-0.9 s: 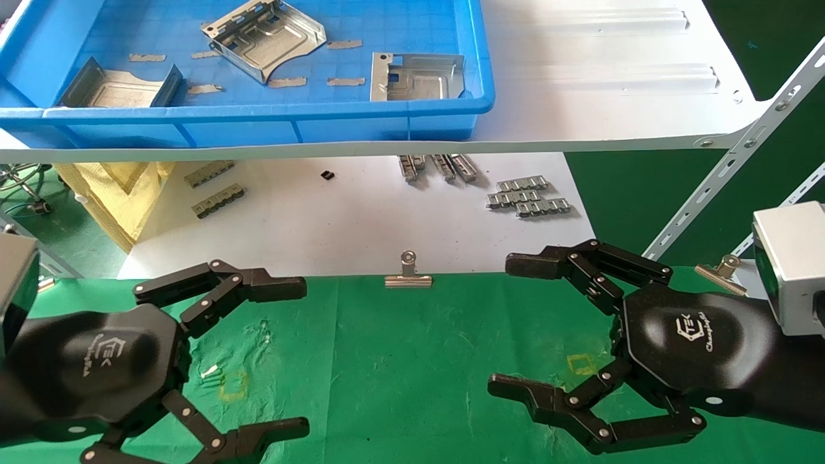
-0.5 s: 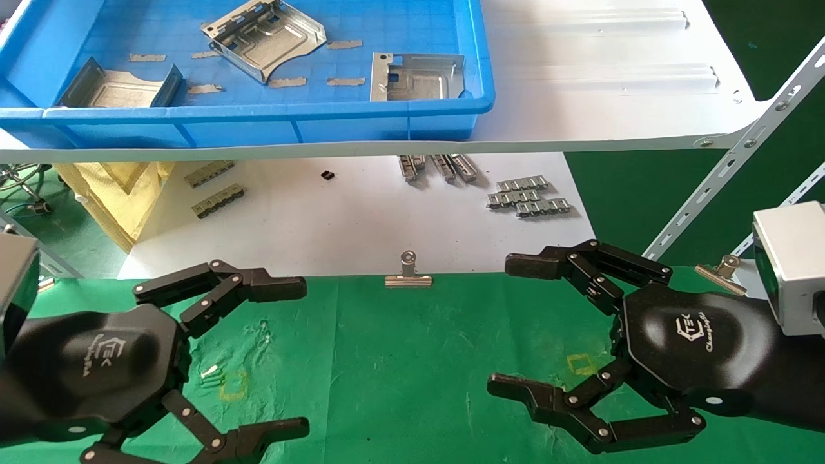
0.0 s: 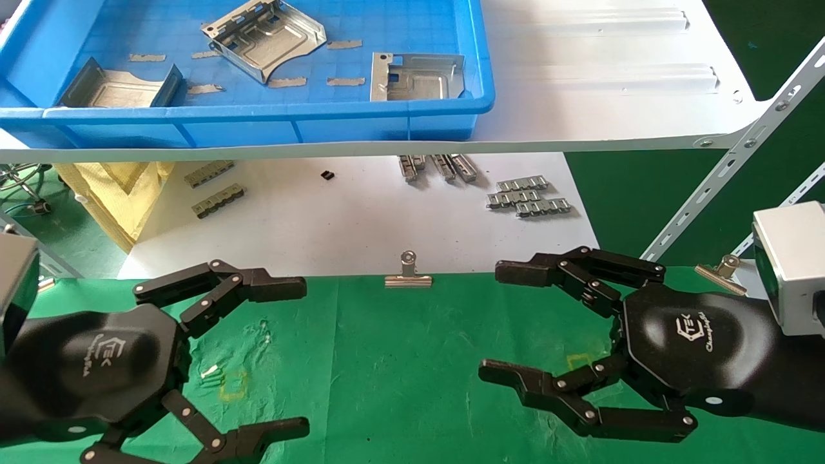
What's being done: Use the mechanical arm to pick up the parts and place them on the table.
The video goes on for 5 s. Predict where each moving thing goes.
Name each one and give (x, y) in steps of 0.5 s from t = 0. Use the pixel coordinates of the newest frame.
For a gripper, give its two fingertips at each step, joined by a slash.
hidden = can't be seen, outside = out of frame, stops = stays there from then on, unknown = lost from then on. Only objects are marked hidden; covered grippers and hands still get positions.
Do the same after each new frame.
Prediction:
silver sheet-metal bracket: (266, 40) (266, 40) (266, 40) (266, 40) (266, 40) (266, 40) (266, 40) (264, 34) (275, 6) (310, 92) (280, 287)
robot's left gripper: (305, 409)/(302, 294) (305, 409)/(302, 294) (305, 409)/(302, 294) (300, 242)/(281, 154) (276, 0)/outside (270, 19)/outside (262, 15)/outside (248, 2)/outside outside (304, 25)/(300, 13) (278, 248)/(278, 236)
robot's right gripper: (490, 370)/(498, 268) (480, 344)/(485, 286) (477, 320)/(478, 305) (477, 316)/(478, 310) (477, 316)/(478, 310) (477, 316)/(478, 310) (477, 316)/(478, 310) (477, 316)/(478, 310) (477, 317)/(478, 308) (478, 334)/(482, 293) (487, 364)/(495, 272)

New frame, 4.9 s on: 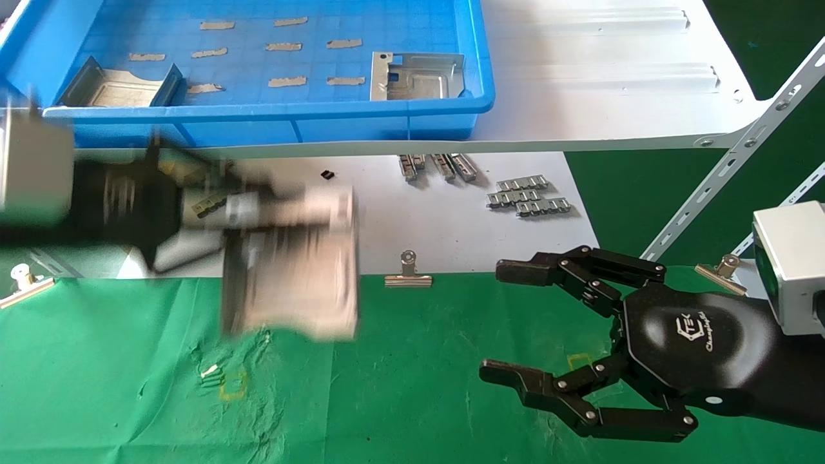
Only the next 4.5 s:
silver sheet-metal bracket: (290, 263) (241, 385) (219, 392) stops
robot's left gripper: (285, 202)/(284, 190) (249, 339)/(250, 329) (233, 354)/(234, 345) (244, 323)/(243, 307) (259, 301)/(250, 264) (268, 314)/(255, 256) (283, 325)/(271, 254) (294, 343)/(284, 261) (302, 384)/(297, 281) (305, 419)/(303, 299)
robot's right gripper: (485, 357)/(492, 276) (495, 378)/(503, 264) stops

